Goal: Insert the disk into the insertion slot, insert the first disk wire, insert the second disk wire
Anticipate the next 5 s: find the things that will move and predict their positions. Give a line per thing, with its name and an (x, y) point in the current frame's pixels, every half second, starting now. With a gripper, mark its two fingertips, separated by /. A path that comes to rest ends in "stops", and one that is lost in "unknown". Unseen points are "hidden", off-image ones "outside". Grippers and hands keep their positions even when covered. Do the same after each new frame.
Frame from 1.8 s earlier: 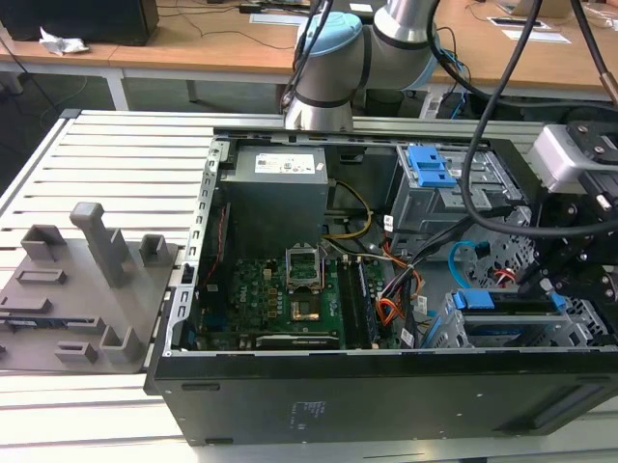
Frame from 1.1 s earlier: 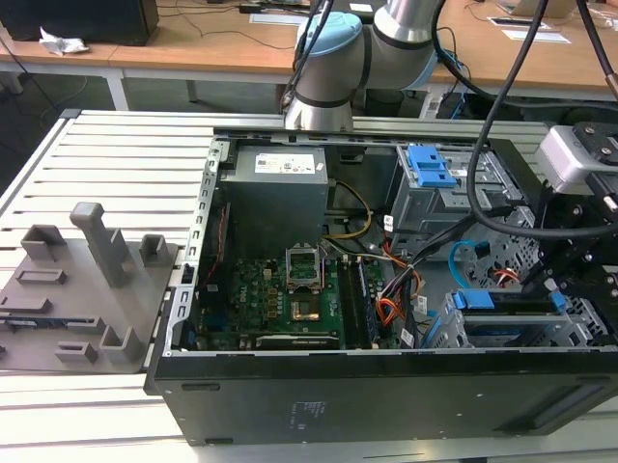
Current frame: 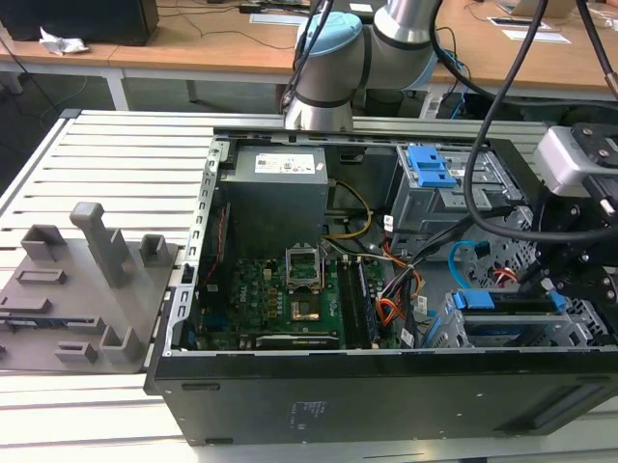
gripper: (531, 279)/(534, 284) (532, 281)/(535, 286) (531, 280)/(534, 286) (532, 279)/(534, 285) (533, 279)/(535, 284) (533, 281)/(535, 286) (532, 277)/(538, 289) (544, 262)/(550, 275) (544, 261)/(551, 274) (548, 267)/(548, 268) (547, 267)/(548, 268)

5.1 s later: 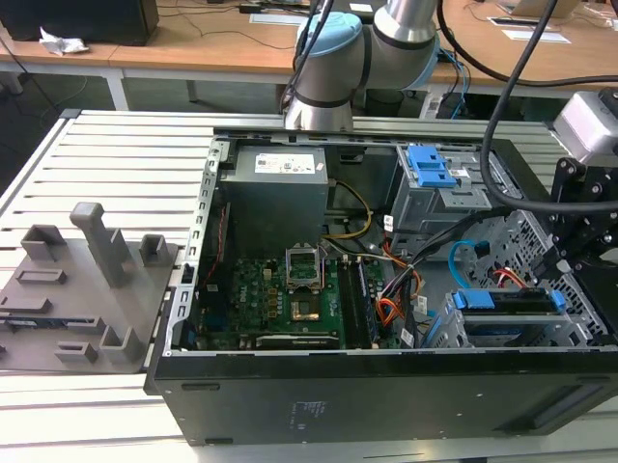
gripper: (547, 267)/(547, 268) (534, 268)/(534, 268) (523, 268)/(523, 269) (521, 269)/(521, 269) (521, 269)/(521, 269) (520, 269)/(521, 270) (515, 258)/(526, 281) (511, 259)/(526, 282) (511, 259)/(526, 282) (517, 251)/(532, 275) (522, 243)/(538, 267)

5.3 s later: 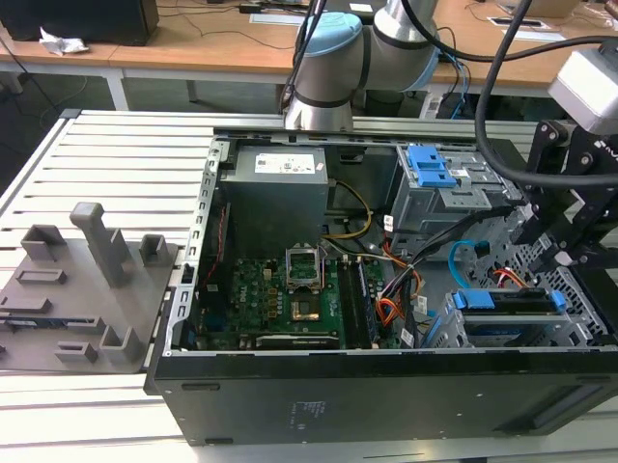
gripper: (525, 238)/(542, 262) (525, 238)/(542, 262) (524, 234)/(545, 264) (523, 231)/(548, 267) (521, 231)/(548, 267) (519, 233)/(549, 268) (511, 225)/(540, 259) (500, 222)/(529, 254) (489, 225)/(516, 256) (480, 230)/(506, 260) (474, 237)/(500, 267)

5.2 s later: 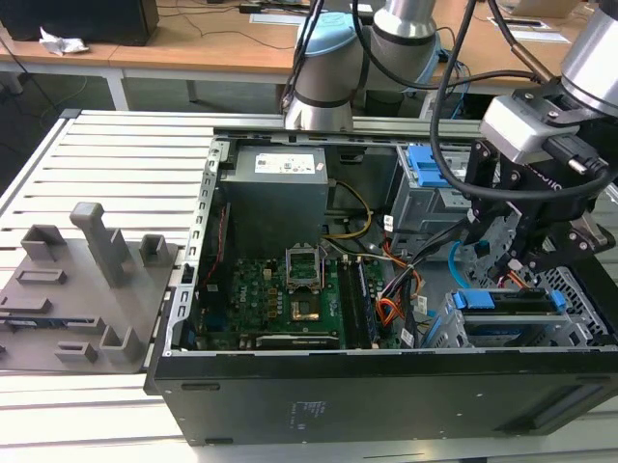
gripper: (473, 240)/(499, 269) (475, 243)/(495, 266) (482, 252)/(487, 257) (482, 252)/(486, 256) (487, 255)/(491, 260) (493, 262)/(497, 267) (493, 262)/(497, 267) (493, 261)/(497, 267) (493, 261)/(497, 266) (495, 264)/(498, 269) (498, 270)/(501, 275)

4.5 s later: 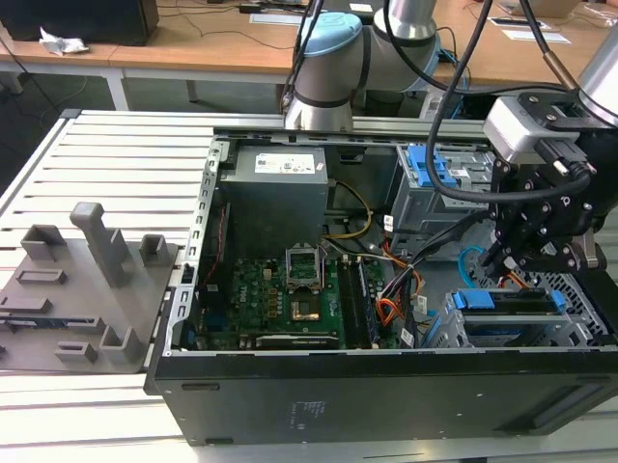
gripper: (495, 264)/(498, 269) (498, 270)/(501, 275) (500, 275)/(503, 280) (502, 280)/(506, 285) (503, 281)/(506, 286) (503, 281)/(507, 287) (503, 282)/(507, 288) (504, 283)/(508, 288) stops

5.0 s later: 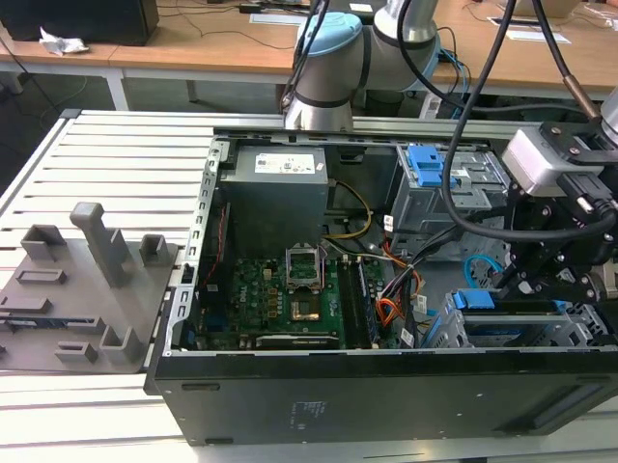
gripper: (508, 284)/(512, 289) (510, 282)/(512, 288) (511, 283)/(514, 288) (512, 283)/(515, 289) (511, 283)/(514, 288) (511, 284)/(513, 289) (511, 284)/(513, 290) (513, 276)/(519, 288) (527, 265)/(527, 266) (527, 261)/(527, 261) (523, 261)/(523, 262)

